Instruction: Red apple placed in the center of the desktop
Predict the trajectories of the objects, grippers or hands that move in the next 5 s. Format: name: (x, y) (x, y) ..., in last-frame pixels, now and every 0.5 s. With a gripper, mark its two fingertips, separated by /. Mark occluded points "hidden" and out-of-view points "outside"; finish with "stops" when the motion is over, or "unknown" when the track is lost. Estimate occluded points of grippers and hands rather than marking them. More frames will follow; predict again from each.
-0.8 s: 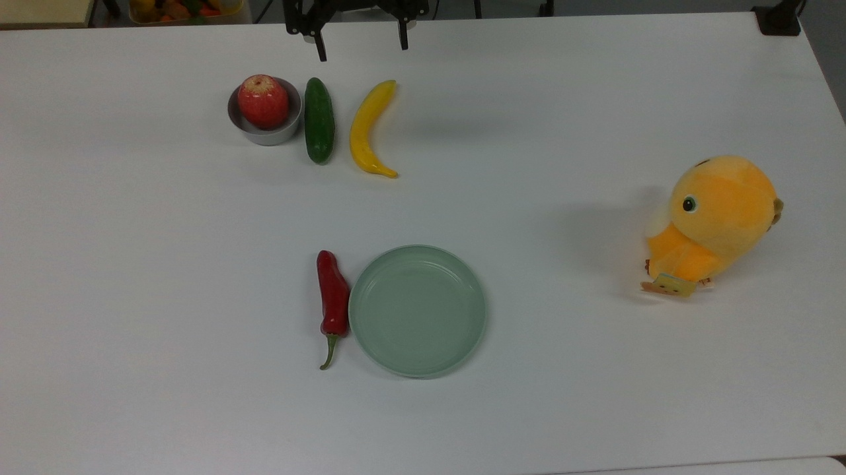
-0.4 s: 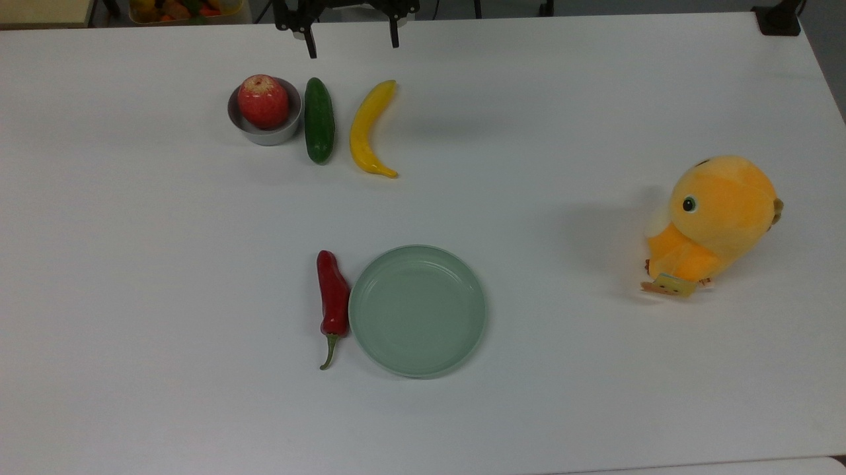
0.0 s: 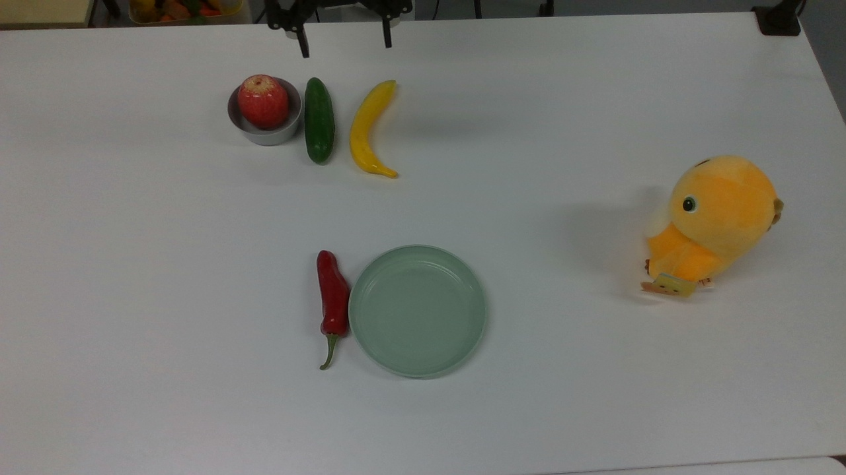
red apple: (263, 102) (263, 102) (263, 102) (263, 102) (263, 102) (263, 102) (265, 102) (265, 102) (261, 88) (282, 76) (339, 124)
gripper: (308, 51)/(383, 42) (278, 53)/(349, 45) (248, 70)/(308, 51) (249, 114)/(300, 89) (247, 112)/(292, 85) (240, 109)/(283, 80) (241, 105)/(276, 81) (243, 104)/(274, 83) (236, 87)/(268, 66) (250, 69)/(288, 48) (312, 108)/(354, 91)

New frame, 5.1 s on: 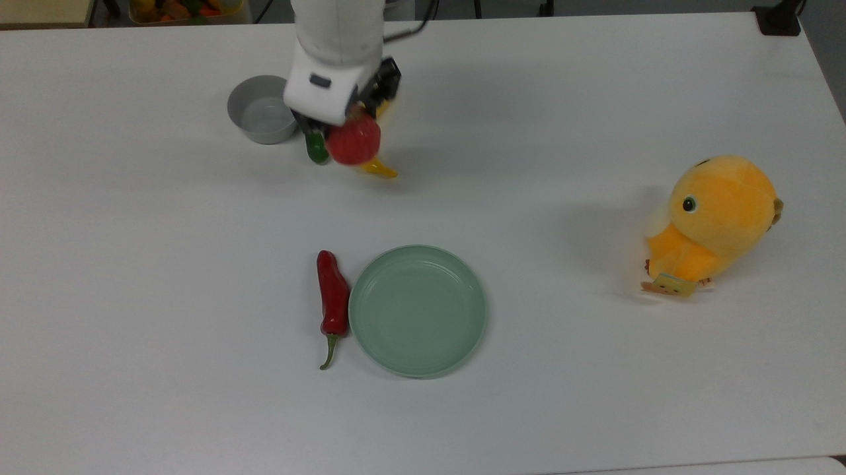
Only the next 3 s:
red apple: (353, 137) (369, 180) (378, 208) stops
gripper: (324, 129)/(366, 112) (343, 190)/(382, 174) (355, 200)/(393, 184) (345, 201)/(397, 180) (330, 158)/(391, 141) (307, 17)/(381, 15) outside

